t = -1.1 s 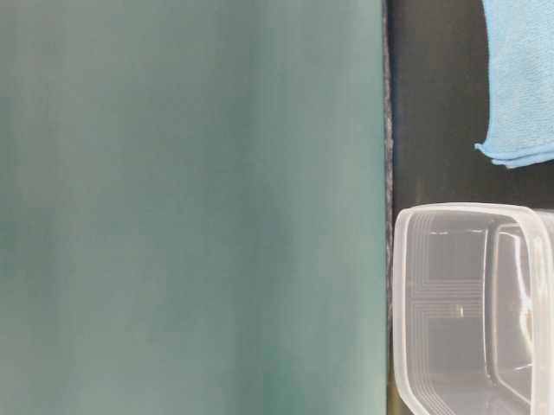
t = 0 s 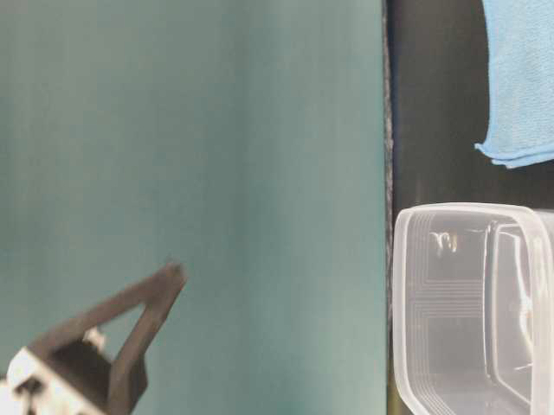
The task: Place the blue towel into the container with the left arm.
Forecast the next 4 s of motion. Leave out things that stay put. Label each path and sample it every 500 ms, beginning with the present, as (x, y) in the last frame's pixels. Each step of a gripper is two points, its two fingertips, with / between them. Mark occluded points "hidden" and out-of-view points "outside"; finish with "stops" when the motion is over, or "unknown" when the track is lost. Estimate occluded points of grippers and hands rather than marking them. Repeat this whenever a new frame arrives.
folded blue towel: (521, 80) (521, 80) (521, 80) (522, 78) (506, 89) (405, 175) (304, 261) (374, 295) (486, 318)
black robot gripper: (181, 271)/(177, 269) (313, 150)/(302, 157) (472, 46)/(455, 63) (552, 35)/(552, 48) (528, 52)/(528, 55) (402, 158)/(400, 161) (276, 265)/(273, 267) (254, 305)/(247, 297) (257, 329)/(246, 309)

